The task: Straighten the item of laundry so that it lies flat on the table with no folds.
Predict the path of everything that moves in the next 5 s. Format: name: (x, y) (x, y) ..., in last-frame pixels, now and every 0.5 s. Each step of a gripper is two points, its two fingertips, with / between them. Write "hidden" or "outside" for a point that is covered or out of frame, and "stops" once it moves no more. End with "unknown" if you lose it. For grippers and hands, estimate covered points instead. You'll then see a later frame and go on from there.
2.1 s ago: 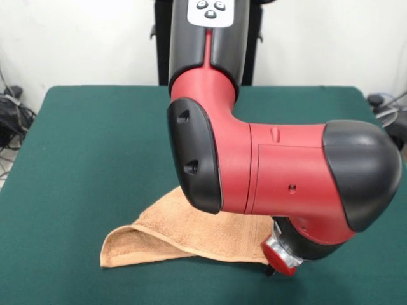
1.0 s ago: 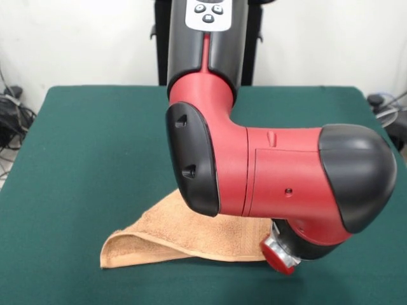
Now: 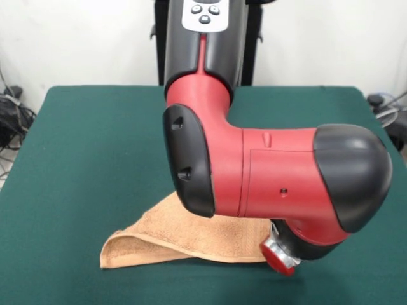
orange towel: (226, 212) (225, 209) (223, 208) (223, 209) (222, 208) (222, 208) (221, 207) (219, 206) (214, 203) (208, 198) (202, 192)
gripper: (286, 261)/(286, 262) (276, 247)/(276, 247) (259, 217)/(259, 217) (241, 221)/(241, 221) (232, 220)/(231, 220) (259, 197)/(259, 198) (266, 176)/(266, 176) (257, 162)/(257, 163) (250, 151)/(250, 152) (242, 132)/(242, 132) (219, 112)/(218, 112)

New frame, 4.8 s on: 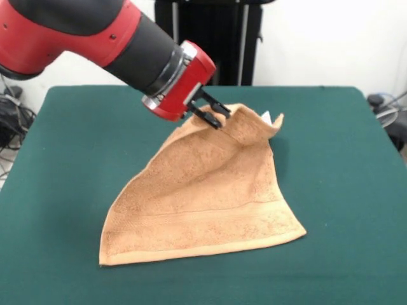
orange towel: (204, 194) (200, 188) (199, 188) (198, 185) (195, 182) (192, 180) (190, 179) (182, 180) (180, 183) (178, 186) (178, 189)
gripper: (227, 118)/(226, 118) (207, 108)/(207, 108) (210, 110)/(209, 110) (207, 104)/(207, 105) (184, 94)/(184, 94) (177, 96)/(176, 96) (167, 97)/(167, 98) (151, 98)/(151, 98) (142, 107)/(142, 107) (141, 105)/(137, 118) (133, 102)/(128, 126)

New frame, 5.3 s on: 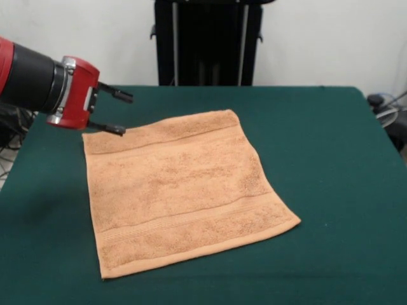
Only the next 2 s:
gripper: (131, 102)/(126, 126) (132, 111)/(122, 135) (186, 158)/(165, 178) (300, 157)/(281, 174) (299, 164)/(279, 177)

